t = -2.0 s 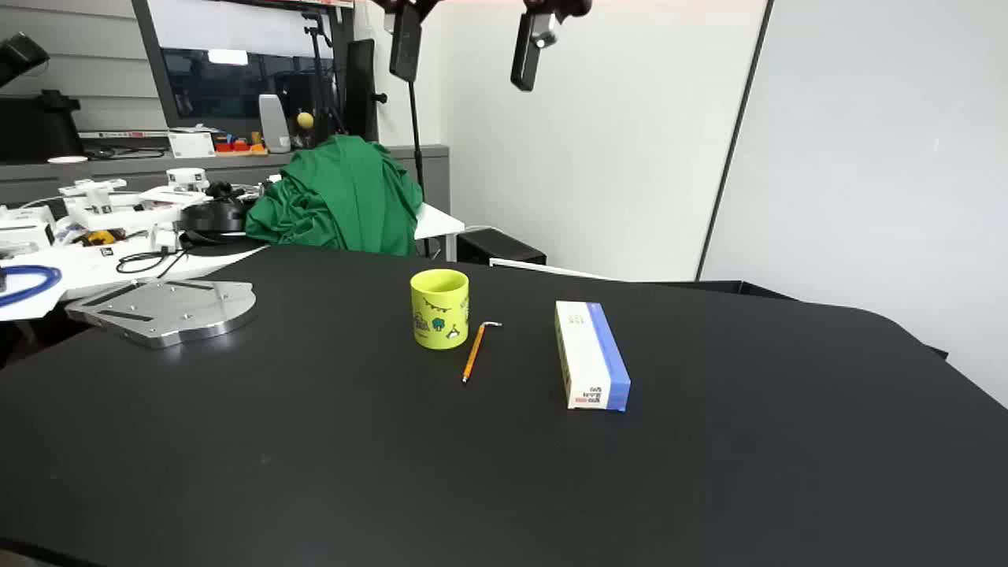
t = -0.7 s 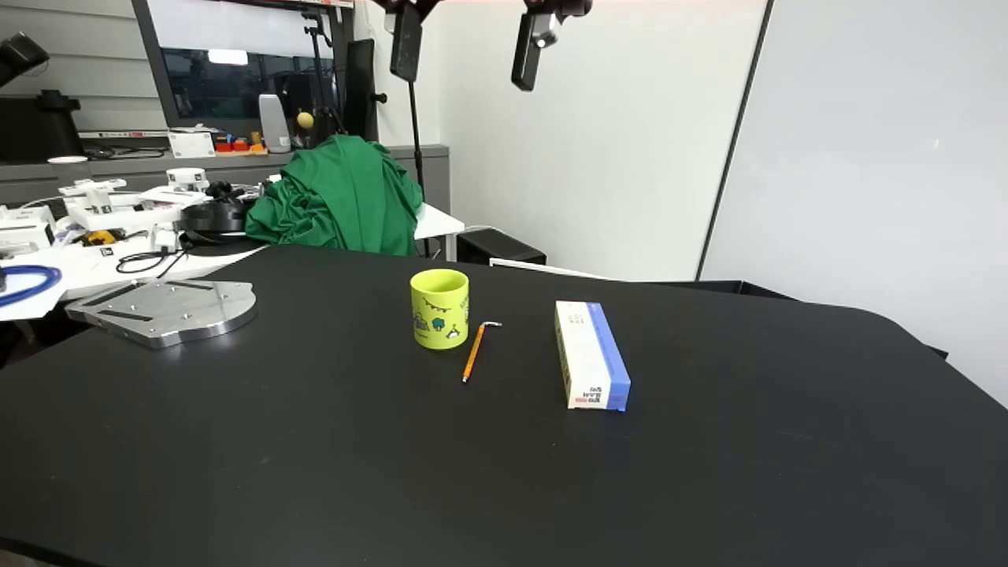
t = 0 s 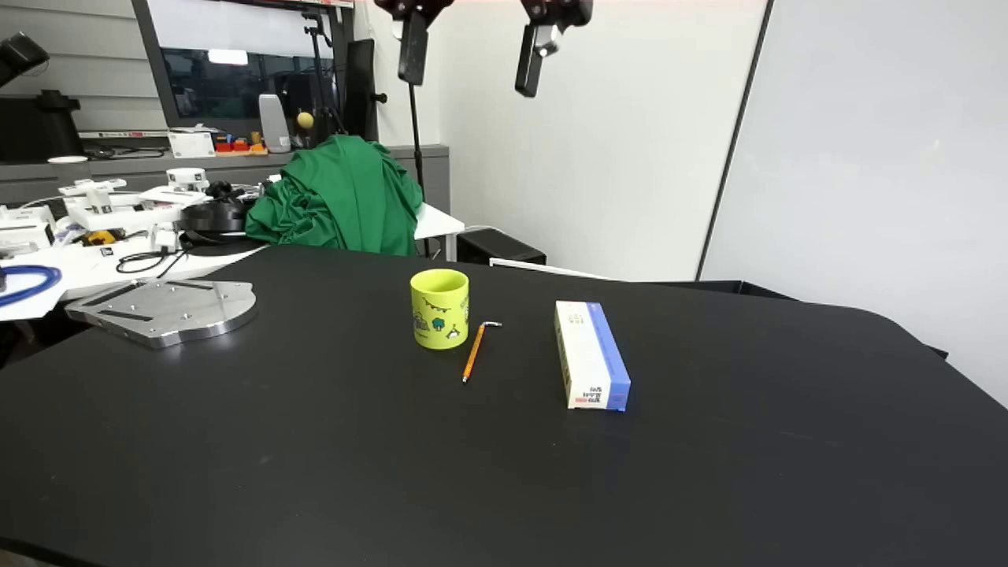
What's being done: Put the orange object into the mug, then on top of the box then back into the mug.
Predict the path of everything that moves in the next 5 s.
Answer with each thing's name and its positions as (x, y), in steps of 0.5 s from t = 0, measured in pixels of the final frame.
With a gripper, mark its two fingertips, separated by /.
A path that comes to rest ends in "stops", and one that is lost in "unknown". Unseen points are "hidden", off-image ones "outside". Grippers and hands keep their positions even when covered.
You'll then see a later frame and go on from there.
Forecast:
gripper: (524, 92)/(419, 82) (543, 140)/(461, 126) (552, 193)/(489, 184) (519, 243)/(465, 231) (520, 265)/(466, 250) (523, 303)/(466, 285) (523, 322)/(465, 304) (524, 322)/(465, 305) (518, 342)/(461, 325) (511, 362)/(455, 348) (498, 367)/(445, 355)

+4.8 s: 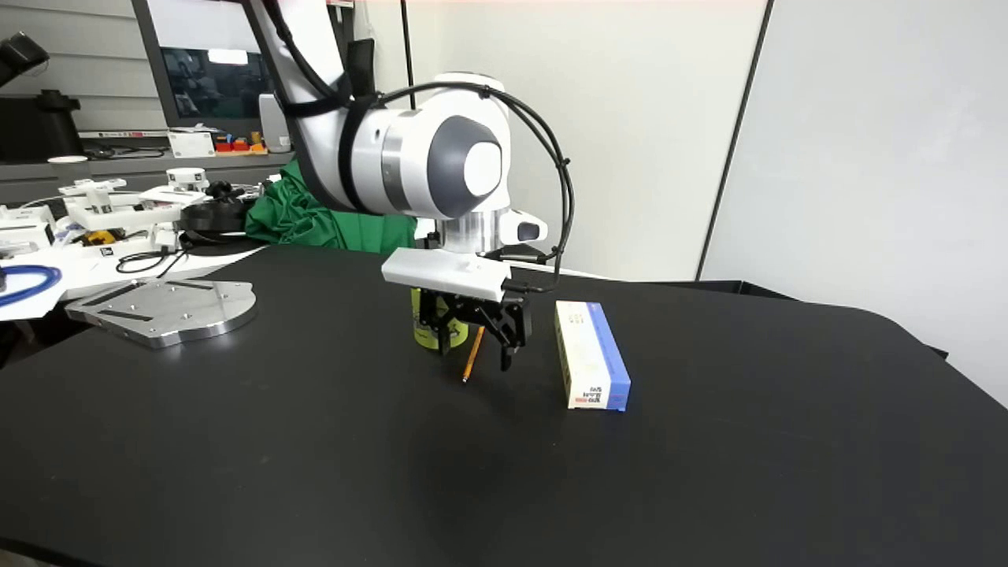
orange hex key: (476, 350) (476, 350) (476, 350) (477, 350) (498, 351) (515, 328) (527, 306) (501, 281) (478, 250) (459, 240) (432, 227)
gripper: (504, 365)/(448, 352) (493, 368)/(454, 360) (507, 373)/(452, 360) (493, 378)/(464, 371) (490, 380)/(480, 377) (501, 371)/(491, 367) (498, 320)/(491, 315) (457, 273)/(452, 267) (437, 233)/(435, 227) (419, 224)/(419, 218) (392, 202)/(393, 197)

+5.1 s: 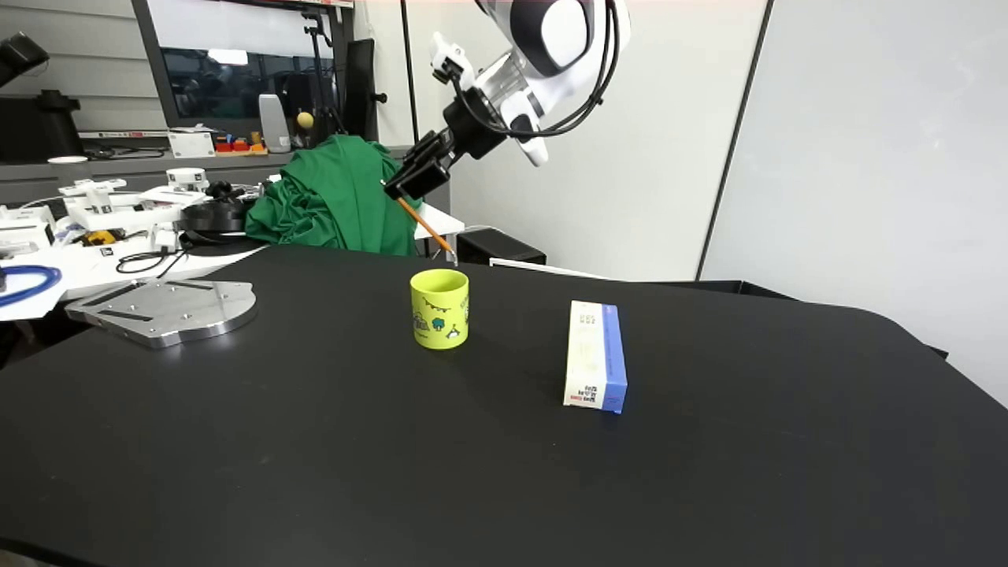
orange hex key: (424, 224) (425, 246) (426, 268) (427, 285) stops
gripper: (386, 199)/(387, 194) (379, 212)/(380, 208) (389, 239)/(392, 230) (402, 247)/(408, 226) (418, 266)/(425, 242) (414, 272)/(423, 247) (397, 271)/(407, 247) (392, 273)/(397, 260) (395, 266)/(396, 264) (397, 258)/(400, 251) (408, 262)/(415, 244)

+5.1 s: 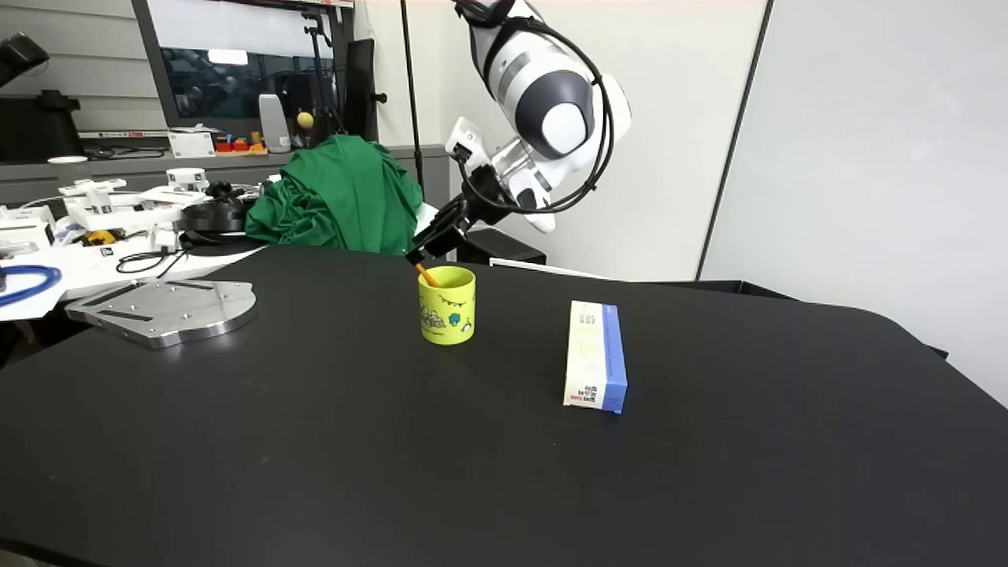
orange hex key: (433, 283) (433, 283) (433, 284) (433, 284) (433, 285) (431, 285) (431, 275) (432, 250) (442, 243) (500, 270) (567, 284)
gripper: (410, 262)/(416, 246) (413, 258)/(414, 255) (408, 264)/(411, 256) (410, 273)/(416, 253) (406, 278)/(410, 264) (405, 275)/(406, 272) (402, 260)/(402, 257) (403, 223)/(404, 221) (396, 206)/(397, 204) (465, 258)/(462, 256) (547, 290)/(542, 288)

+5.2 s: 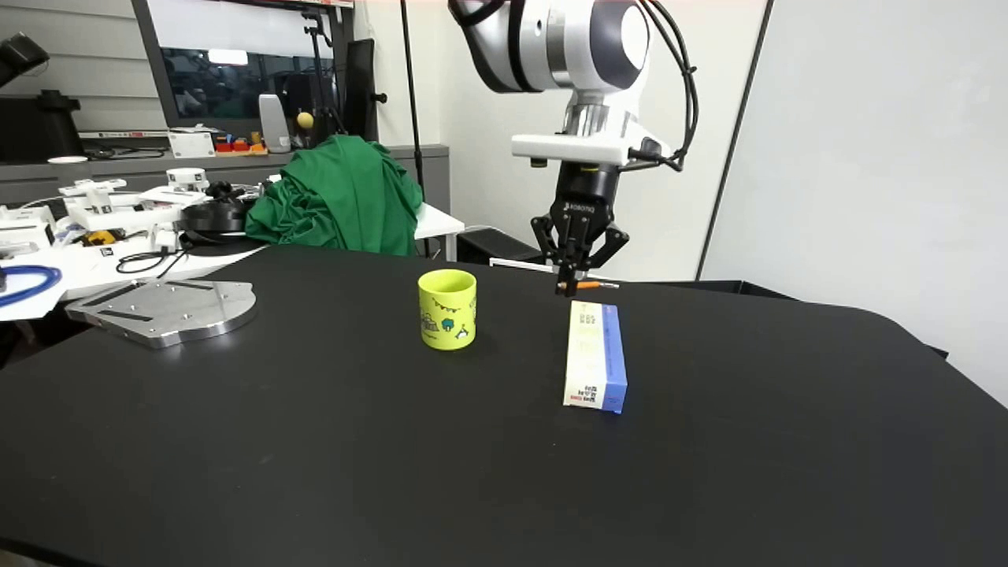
orange hex key: (589, 285) (589, 312) (587, 327) stops
gripper: (569, 297)/(563, 295) (589, 319)/(583, 318) (589, 337)/(583, 335) (600, 344)/(563, 335) (617, 332)/(553, 313) (618, 316)/(559, 295) (634, 315)/(577, 295) (632, 327)/(578, 307) (621, 333)/(575, 316) (610, 331)/(591, 323) (605, 329)/(600, 327)

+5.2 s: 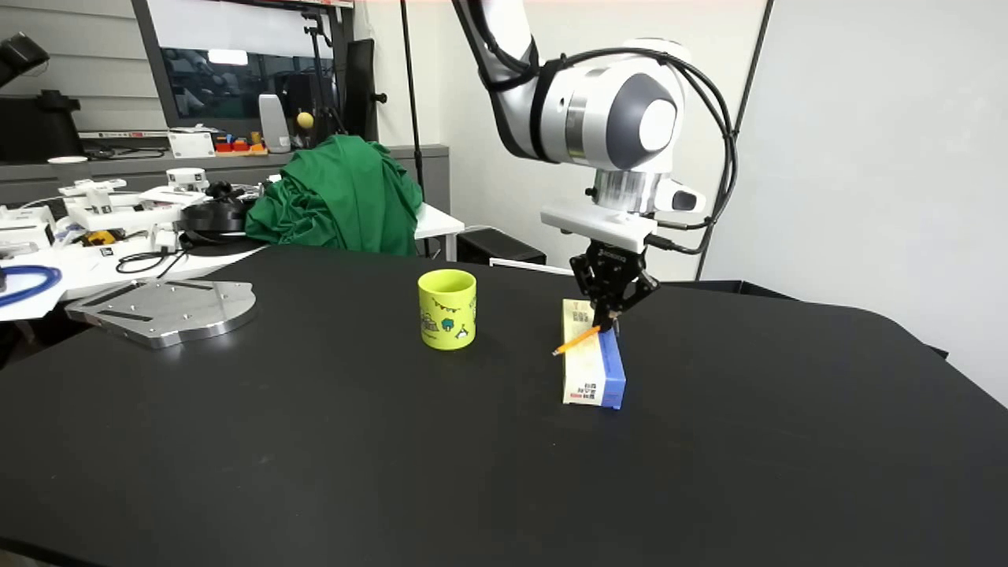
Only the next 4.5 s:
orange hex key: (587, 334) (553, 289) (504, 246) (450, 222) (436, 219) (431, 222) (433, 237) (433, 255) (432, 270) (432, 284)
gripper: (605, 328)/(600, 326) (590, 298)/(586, 296) (529, 257)/(527, 255) (468, 241)/(468, 239) (452, 241)/(453, 238) (444, 244)/(445, 241) (446, 261)/(448, 258) (443, 279)/(446, 274) (438, 284)/(449, 266) (440, 274)/(453, 249)

